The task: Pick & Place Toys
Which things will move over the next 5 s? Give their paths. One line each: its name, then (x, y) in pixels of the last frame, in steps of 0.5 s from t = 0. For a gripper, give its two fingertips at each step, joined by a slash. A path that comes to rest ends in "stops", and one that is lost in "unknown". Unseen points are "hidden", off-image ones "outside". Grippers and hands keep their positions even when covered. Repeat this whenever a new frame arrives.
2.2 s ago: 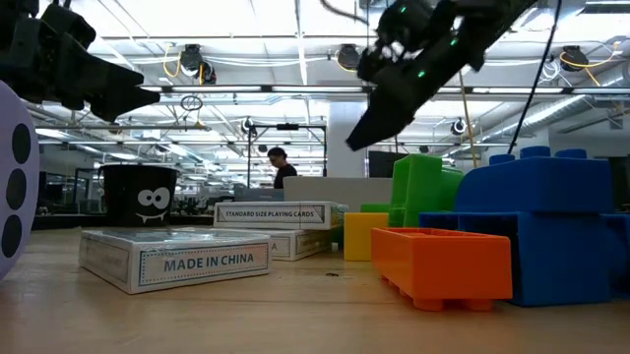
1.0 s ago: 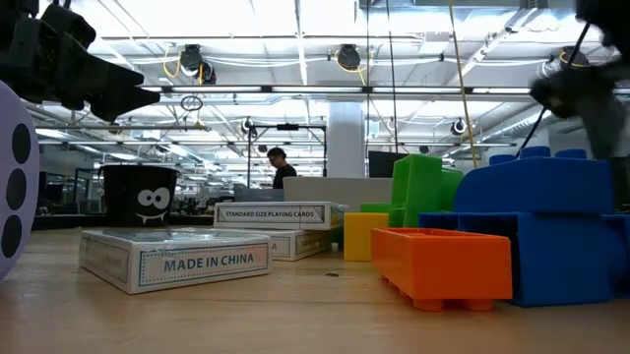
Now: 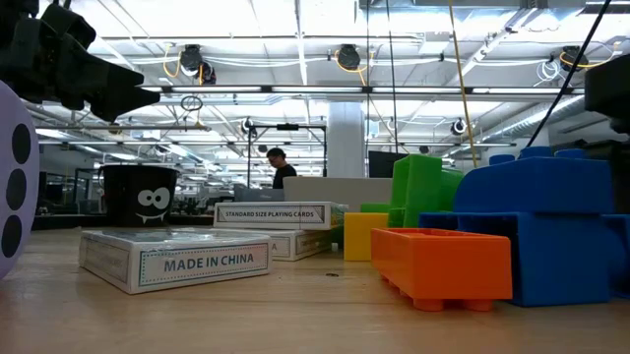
small white box: hidden hidden hidden (580, 145) (499, 10) (411, 3) (310, 139) (308, 177) hidden hidden hidden
robot's right gripper: outside/(623, 235) outside/(611, 245) outside/(619, 251) (590, 139)/(557, 146) outside/(472, 14) outside/(397, 4) (322, 144)/(324, 149) (319, 174)/(326, 176) (334, 131)/(339, 141) (448, 123)/(413, 147) (538, 150)/(487, 177)

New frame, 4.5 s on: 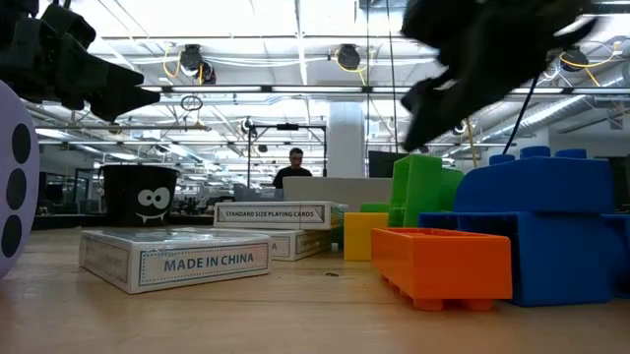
green toy brick: (382, 217) (374, 218) (367, 219) stops
robot's right gripper: (448, 123)/(413, 147) (538, 150)/(487, 177) (440, 197)/(427, 198) (492, 205)/(463, 211) (521, 198)/(498, 209) (512, 223)/(493, 223) (469, 208)/(455, 199) (490, 175)/(497, 176) (485, 214)/(497, 216) (493, 220)/(498, 219) (471, 209)/(473, 210)

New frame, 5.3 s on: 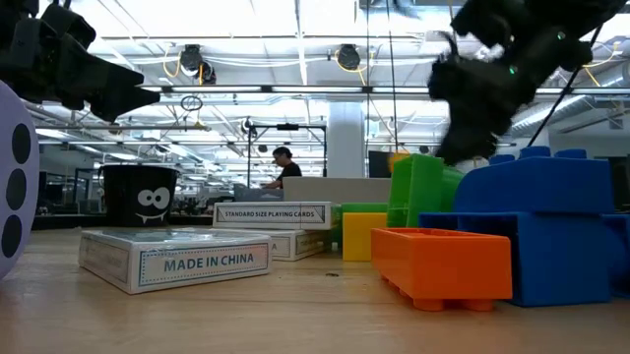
yellow studded toy brick: (412, 167) (387, 155) hidden hidden hidden hidden hidden hidden hidden hidden hidden
robot's right gripper: (431, 160)/(432, 165) (394, 148)/(397, 151) (390, 159)/(395, 163) (392, 114)/(393, 121) (463, 38)/(429, 69) outside/(606, 125) outside outside outside (484, 126)/(476, 123) (379, 120)/(381, 121)

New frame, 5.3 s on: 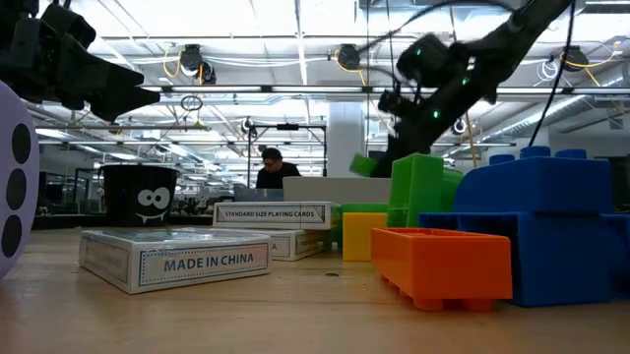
small dark green block: (341, 236) (341, 236) (341, 236) (341, 236) (341, 236) (341, 236) (341, 236) (340, 236) (338, 235) (336, 234) (344, 163)
robot's left gripper: (161, 96)/(144, 79) (161, 97)/(144, 79) (162, 85)/(145, 67) (156, 33)/outside (180, 96)/(182, 62) (307, 104)/(313, 71) (358, 206)/(372, 209) (322, 209)/(340, 221) (331, 200)/(340, 204) (331, 235)/(335, 242) (336, 173)/(340, 177)
robot's right gripper: (377, 171)/(380, 170) (384, 146)/(389, 147) (434, 83)/(432, 96) (434, 82)/(433, 93) (427, 97)/(426, 108) (419, 93)/(420, 110) (423, 86)/(419, 109) stops

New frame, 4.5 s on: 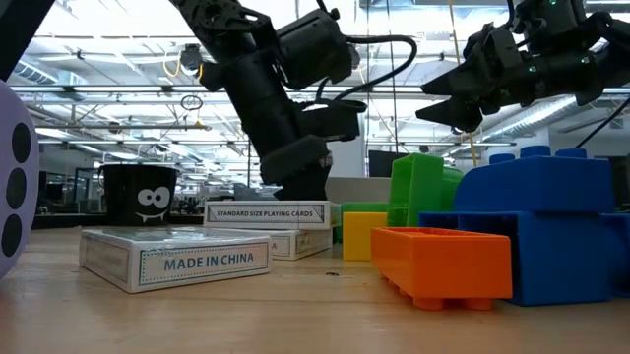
small dark green block: (336, 234) (345, 158) (314, 148) (301, 169) hidden hidden hidden hidden hidden hidden hidden
large blue brick stack: (527, 228) (527, 228) (527, 228) (527, 228) (527, 228) (527, 228) (533, 229) (538, 230) (544, 231) stops
robot's left gripper: (332, 235)/(336, 241) (336, 166)/(340, 169) (309, 165)/(318, 165) (305, 173)/(320, 173) (369, 120)/(382, 105) (386, 155)/(385, 148) (406, 214)/(404, 199) (361, 211)/(366, 219) (375, 188)/(385, 186) (378, 238)/(392, 241) (375, 239)/(382, 242)

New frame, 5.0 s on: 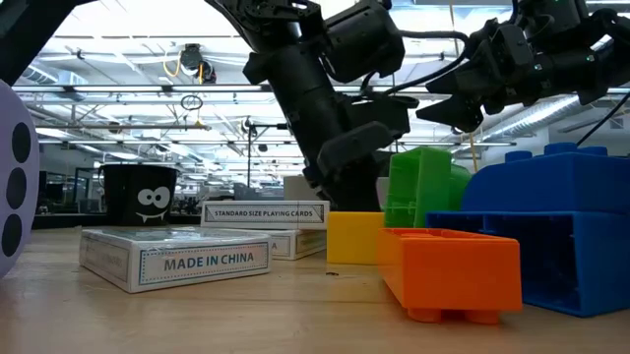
green toy brick: hidden (365, 135) (326, 96) (308, 148) (304, 181) stops
robot's left gripper: (375, 239)/(382, 242) (351, 145)/(356, 143) (312, 97)/(320, 94) (295, 181)/(308, 182) (290, 156)/(313, 154) (333, 88)/(355, 71) (332, 89)/(354, 71) (330, 91)/(352, 73) (330, 94)/(356, 72) (373, 85)/(403, 54) (386, 87)/(416, 52)
robot's right gripper: (427, 87)/(420, 111) (428, 87)/(420, 111) (427, 87)/(420, 111) (428, 88)/(420, 112) (428, 87)/(420, 111) (464, 119)/(428, 139) (472, 237)/(419, 224) (449, 244)/(419, 235) (431, 185)/(418, 181) (410, 126)/(410, 114) (401, 89)/(405, 79)

